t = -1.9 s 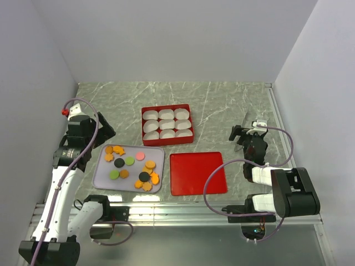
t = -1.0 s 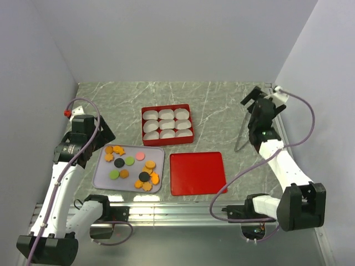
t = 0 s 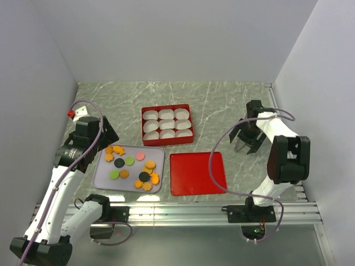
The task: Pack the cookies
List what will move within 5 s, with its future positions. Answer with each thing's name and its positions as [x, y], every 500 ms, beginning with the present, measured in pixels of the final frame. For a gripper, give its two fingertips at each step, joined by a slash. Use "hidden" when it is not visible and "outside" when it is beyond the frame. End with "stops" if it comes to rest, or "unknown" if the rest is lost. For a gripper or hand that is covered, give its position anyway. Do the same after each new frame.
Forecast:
metal tongs: [246, 131] [246, 131] [247, 132] [247, 129] [237, 120] [207, 129] [178, 149] [164, 159] [158, 165] [157, 166] [158, 160]
round orange cookie: [150, 165] [150, 165] [150, 165] [150, 165] [150, 165] [150, 165] [150, 165] [150, 165] [150, 165] [150, 164] [152, 157]
robot's right gripper: [232, 143]/[247, 153] [237, 135]/[250, 145] [239, 135]/[251, 143] [242, 136]/[250, 141] [230, 125]/[240, 128] [207, 131]/[217, 132] [178, 154]/[190, 152] [161, 166]/[172, 163] [158, 171]/[170, 168] [157, 173]/[168, 170] [156, 168]/[164, 166]

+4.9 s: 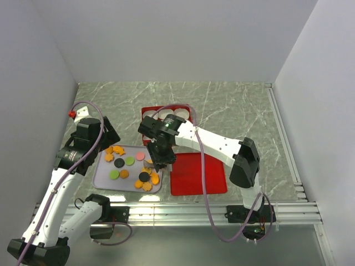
metal tongs: [157, 165] [159, 140] [160, 121] [159, 114] [160, 112] [162, 111] [158, 138] [155, 167] [152, 179] [151, 182] [152, 183]
round orange cookie: [151, 163] [153, 134] [153, 114] [152, 111] [149, 117] stops
robot's left gripper: [96, 143]/[115, 134] [96, 143]/[115, 134] [96, 143]/[115, 134] [95, 143]/[114, 134] [95, 144]/[114, 133] [94, 144]/[113, 133] [90, 144]/[108, 132] [91, 144]/[110, 132] stops
robot's right gripper: [158, 171]/[165, 169] [149, 149]/[157, 147] [161, 118]/[167, 119] [157, 118]/[164, 119] [158, 116]/[168, 118] [165, 116]/[175, 117] [155, 146]/[167, 143] [158, 174]/[170, 169] [153, 185]/[165, 178] [152, 189]/[164, 182] [154, 189]/[162, 184]

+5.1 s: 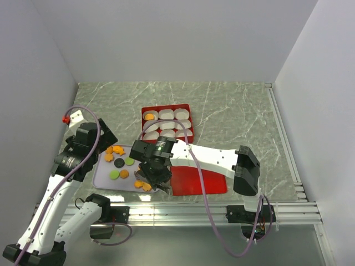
metal tongs: [153, 183] [148, 162] [163, 131] [164, 130] [164, 130] [161, 128] [159, 124] [162, 128] [159, 157] [154, 169] [151, 170]
black sandwich cookie: [143, 174] [138, 156] [156, 124] [157, 125] [156, 125] [154, 125] [153, 127] [153, 127] hidden [153, 127] [153, 127]
robot's right gripper: [155, 188]/[162, 184] [151, 167]/[158, 164] [164, 135]/[170, 134] [165, 134]/[171, 132] [164, 133]/[170, 132] [161, 132]/[168, 131] [158, 128]/[168, 127] [162, 125]/[172, 124] [161, 165]/[172, 160] [155, 176]/[165, 169] [153, 179]/[162, 171]

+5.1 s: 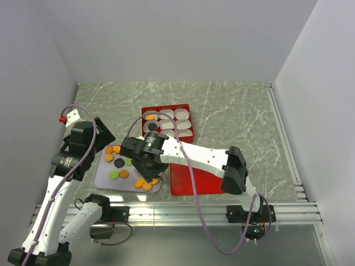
metal tongs: [150, 170] [150, 170] [149, 168] [151, 153] [168, 121] [172, 113] [170, 114] [170, 113] [171, 110] [156, 135] [152, 157]
round orange cookie: hidden hidden hidden hidden [162, 112] [167, 105] [165, 108] [165, 109] [164, 110] hidden [164, 110]
robot's right gripper: [152, 180]/[162, 172] [152, 179]/[160, 172] [153, 179]/[159, 173] [150, 163]/[156, 158] [169, 125]/[176, 124] [171, 117]/[177, 116] [169, 118]/[176, 117] [167, 118]/[176, 118] [169, 115]/[178, 115] [154, 147]/[164, 143] [152, 164]/[162, 159]

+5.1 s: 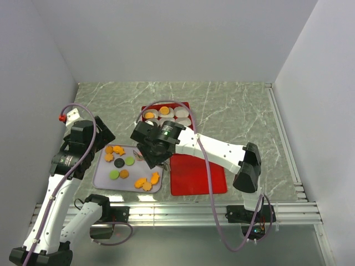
metal tongs: [151, 161] [151, 166] [149, 166] [149, 166] [149, 165] [153, 144] [169, 117] [172, 123] [171, 123] [172, 123] [164, 137]
round pink cookie: [140, 156] [140, 156] hidden hidden hidden hidden [160, 104] [164, 113] [164, 116] [166, 123] [167, 125]
robot's right gripper: [153, 166]/[162, 160] [153, 174]/[162, 168] [150, 174]/[159, 168] [152, 174]/[159, 168] [153, 173]/[158, 168] [146, 149]/[152, 145] [172, 119]/[178, 118] [172, 128]/[178, 127] [171, 130]/[178, 128] [172, 131]/[180, 130] [170, 129]/[179, 127]

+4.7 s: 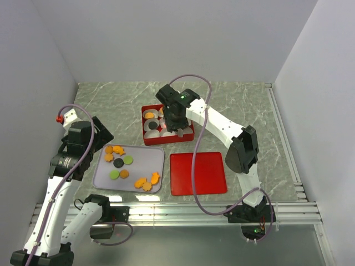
metal tongs: [172, 122] [160, 144] [148, 166] [140, 180] [138, 180] [136, 178] [136, 176] [136, 176] [148, 156] [167, 131] [185, 109]
round orange cookie: [149, 115] [149, 115] [149, 115] [149, 115] [149, 115] [149, 115] [149, 115] [149, 115] hidden hidden [155, 108]
black sandwich cookie: [153, 126] [153, 126] [153, 126] [153, 126] [153, 126] [153, 126] [153, 126] [153, 126] hidden hidden [156, 118]
round orange cookie: [164, 110] [164, 110] [164, 110] [164, 110] [164, 110] [164, 110] [164, 110] [164, 110] [165, 110] [167, 108] [170, 105]
round orange cookie: [124, 174] [124, 174] [124, 174] hidden hidden hidden hidden hidden [145, 140] hidden hidden
round green cookie: [128, 160] [128, 160] [128, 160] hidden hidden hidden hidden hidden [133, 151] stops
robot's right gripper: [172, 131]/[180, 129] [165, 133]/[173, 130] [150, 174]/[158, 168] [143, 191]/[150, 183] [138, 190]/[145, 182] [140, 187]/[146, 179] [138, 185]/[145, 177] [137, 183]/[142, 177] [149, 169]/[154, 164] [166, 131]/[172, 129] [185, 113]/[191, 112]

